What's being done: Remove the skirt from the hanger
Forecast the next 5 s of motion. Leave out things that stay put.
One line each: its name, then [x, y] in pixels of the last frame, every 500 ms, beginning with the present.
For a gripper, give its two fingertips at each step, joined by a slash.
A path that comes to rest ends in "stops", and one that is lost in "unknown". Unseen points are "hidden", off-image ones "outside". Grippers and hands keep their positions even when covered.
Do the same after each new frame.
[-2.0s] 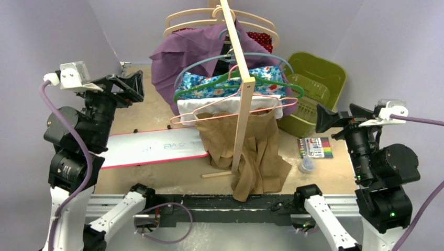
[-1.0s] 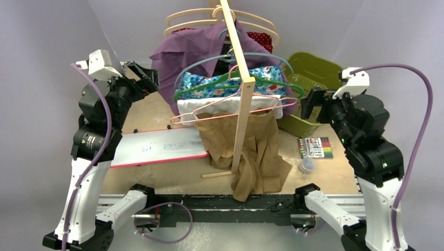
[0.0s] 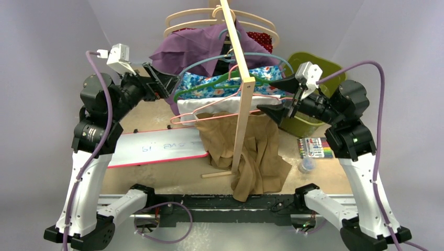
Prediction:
robot's left gripper: [160, 78]/[179, 76] [167, 82]/[185, 85] [179, 88]/[193, 92] [181, 89]/[194, 92] [178, 87]/[192, 92] [174, 81]/[188, 85] [173, 80]/[188, 83] [170, 83]/[186, 87] [170, 84]/[186, 89] [171, 84]/[186, 91] [171, 86]/[186, 93]
robot's right gripper: [257, 104]/[268, 83] [250, 95]/[255, 81] [237, 98]/[239, 89] [237, 97]/[237, 97] [240, 99]/[240, 99] [243, 99]/[243, 99] [240, 98]/[240, 98] [240, 96]/[242, 90] [242, 101]/[247, 84] [235, 97]/[235, 83] [234, 88]/[234, 86]

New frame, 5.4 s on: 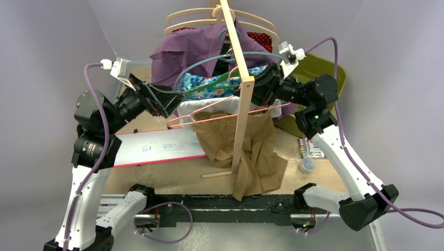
pink hanger: [231, 103] [234, 102] [237, 98] [240, 95] [241, 91] [241, 87] [252, 95] [257, 106] [247, 112] [248, 117] [248, 118]
brown skirt: [241, 152] [243, 153] [246, 152] [250, 151] [247, 149] [245, 146] [249, 148] [251, 152] [248, 156] stops
robot's left gripper: [171, 86]/[186, 93] [171, 86]/[186, 93] [171, 86]/[186, 92] [171, 86]/[186, 92] [171, 84]/[185, 91] [168, 78]/[183, 85] [169, 87]/[184, 94] [176, 82]/[189, 87] [204, 87]/[212, 93] [238, 107]/[248, 117] [243, 111]/[248, 116]
robot's right gripper: [234, 90]/[234, 88] [236, 90]/[236, 90] [247, 81]/[247, 81] [251, 78]/[251, 78] [253, 70]/[253, 70] [254, 60]/[254, 60] [265, 74]/[266, 74] [249, 86]/[250, 86] [248, 103]/[248, 102] [245, 108]/[245, 107] [245, 107]/[245, 106]

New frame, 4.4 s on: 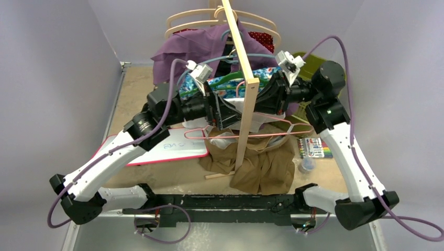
pink hanger: [248, 117] [248, 117] [244, 121] [240, 122] [236, 122] [236, 121] [236, 121] [236, 121] [233, 122] [232, 121] [239, 120]
robot's left gripper: [236, 106]/[246, 116] [242, 111]/[248, 117] [248, 114]/[249, 115] [246, 112]/[246, 113] [243, 113]/[243, 113] [243, 112]/[243, 112] [243, 112]/[244, 113] [242, 112]/[243, 113] [239, 114]/[239, 114] [229, 115]/[229, 116] [239, 111]/[239, 111]
robot's right gripper: [246, 108]/[246, 107] [246, 107]/[245, 106] [242, 107]/[242, 107] [249, 101]/[258, 92] [287, 113]/[301, 110] [276, 112]/[285, 110] [274, 104]/[278, 103] [276, 104]/[277, 104] [281, 105]/[281, 105] [293, 106]/[293, 106] [284, 111]/[284, 111]

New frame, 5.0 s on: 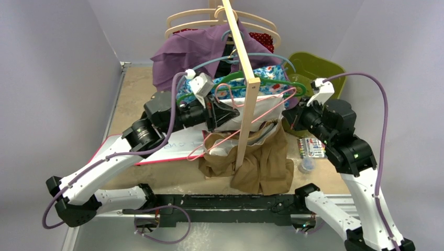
pink hanger: [239, 120] [243, 118] [242, 121] [242, 124] [241, 125] [246, 118] [250, 112] stops
robot's left gripper: [239, 111]/[239, 111] [242, 109]/[242, 110] [243, 112]/[243, 112] [245, 117]/[245, 118] [247, 116]/[247, 117] [246, 112]/[247, 113] [201, 95]/[213, 104] [197, 115]/[209, 118] [210, 122]/[215, 123] [207, 116]/[215, 117] [211, 115]/[212, 115]
robot's right gripper: [284, 111]/[284, 111] [286, 114]/[290, 114] [271, 101]/[279, 94] [255, 114]/[258, 103] [249, 111]/[250, 102] [248, 110]/[248, 110] [256, 107]/[256, 107] stops

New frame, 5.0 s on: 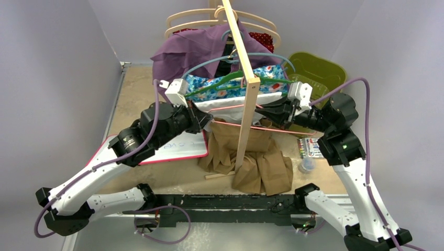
pink hanger: [252, 111] [258, 123] [264, 119] [255, 108] [253, 105] [244, 105] [240, 105] [237, 101] [226, 96] [218, 96] [209, 96]
robot's left gripper: [211, 115]/[212, 115] [198, 117]/[198, 118] [196, 119]/[197, 119] [192, 124]/[193, 124] [194, 125]/[194, 125] stops
robot's right gripper: [255, 107]/[255, 107] [267, 118]/[267, 117] [273, 114]/[273, 114] [257, 105]/[257, 105] [256, 105]/[256, 104] [252, 107]/[252, 106] [247, 107]/[247, 107] [245, 103]/[245, 102] [242, 99]/[242, 99] [237, 96]/[237, 96] [231, 101]/[231, 101]

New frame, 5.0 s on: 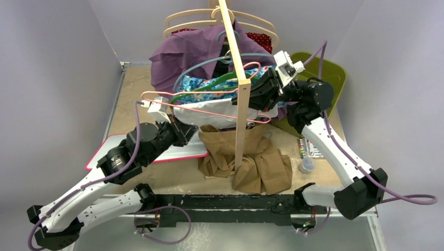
pink hanger: [209, 96] [209, 100] [213, 102] [214, 103] [214, 103] [214, 103] [214, 103] [216, 102] stops
robot's right gripper: [231, 101]/[231, 101] [229, 103]/[229, 103] [256, 97]/[262, 90] [278, 120]/[287, 119] [246, 141]/[258, 139] [245, 135]/[249, 134] [241, 140]/[254, 135] [239, 142]/[249, 140] [247, 136]/[247, 136] [242, 154]/[256, 154] [245, 154]/[246, 154]

